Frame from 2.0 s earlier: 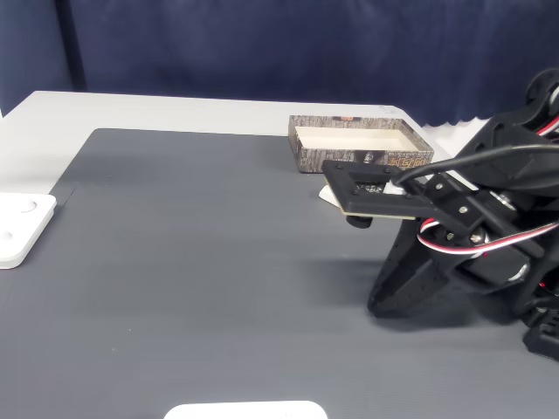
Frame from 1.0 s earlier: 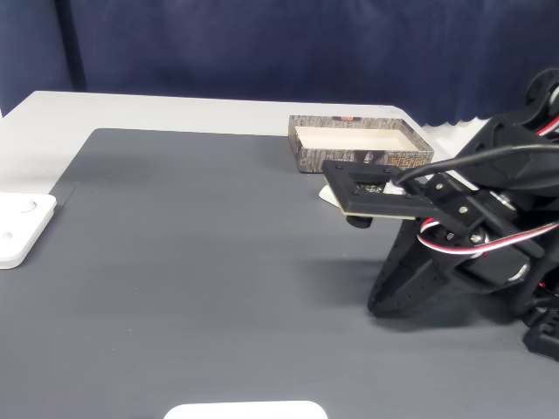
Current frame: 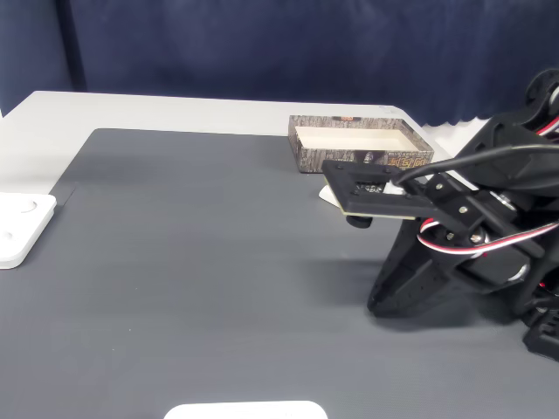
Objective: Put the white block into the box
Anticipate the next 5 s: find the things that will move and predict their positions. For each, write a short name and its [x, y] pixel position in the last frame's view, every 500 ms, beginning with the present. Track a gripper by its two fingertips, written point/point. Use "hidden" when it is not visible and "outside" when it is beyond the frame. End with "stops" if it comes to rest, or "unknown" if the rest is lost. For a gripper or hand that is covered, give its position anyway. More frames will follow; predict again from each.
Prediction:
gripper: [412, 331]/[411, 331] [409, 327]/[409, 326] [407, 273]/[406, 272] [375, 210]/[374, 210] [378, 186]/[378, 186] [384, 189]/[384, 188] [379, 192]/[379, 191] [365, 187]/[355, 178] [365, 193]/[344, 172] [364, 194]/[342, 173] [369, 206]/[346, 186]

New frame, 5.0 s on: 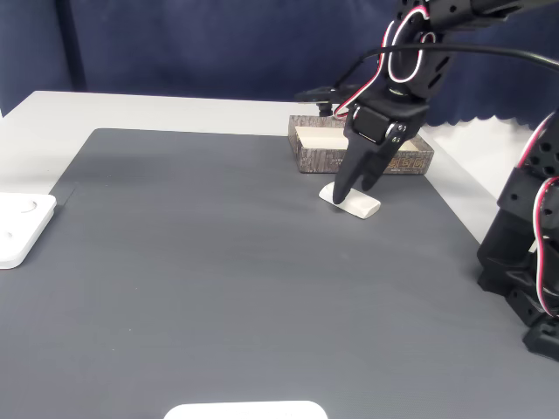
white block: [349, 200] [349, 200] [349, 200] [349, 200] [351, 199] [351, 197] [359, 132] [379, 113] [371, 109] [362, 120] [353, 137]
gripper: [368, 206]/[345, 185] [367, 207]/[346, 187] [363, 207]/[343, 188] [360, 211]/[340, 193] [360, 212]/[348, 202] [359, 209]/[349, 201] [364, 144]/[354, 135] [376, 121]/[374, 114] [357, 120]/[364, 115] [351, 123]/[363, 121] [337, 143]/[348, 141]

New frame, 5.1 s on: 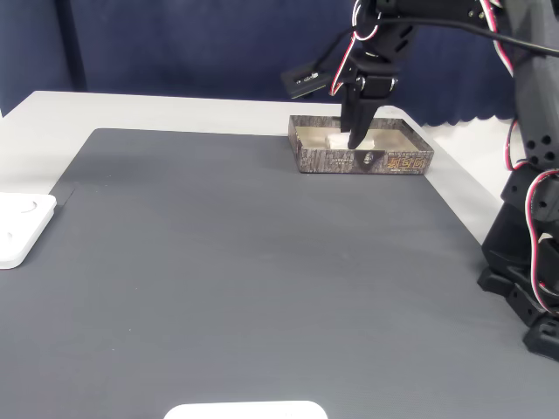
gripper: [337, 147]/[348, 145] [336, 147]/[350, 143] [335, 144]/[356, 138] [345, 93]/[369, 84] [355, 106]/[362, 93] [374, 209]/[373, 209] [418, 298]/[417, 298] [392, 324]/[392, 324] [376, 313]/[376, 312] [405, 321]/[405, 321] [404, 318]/[403, 318]

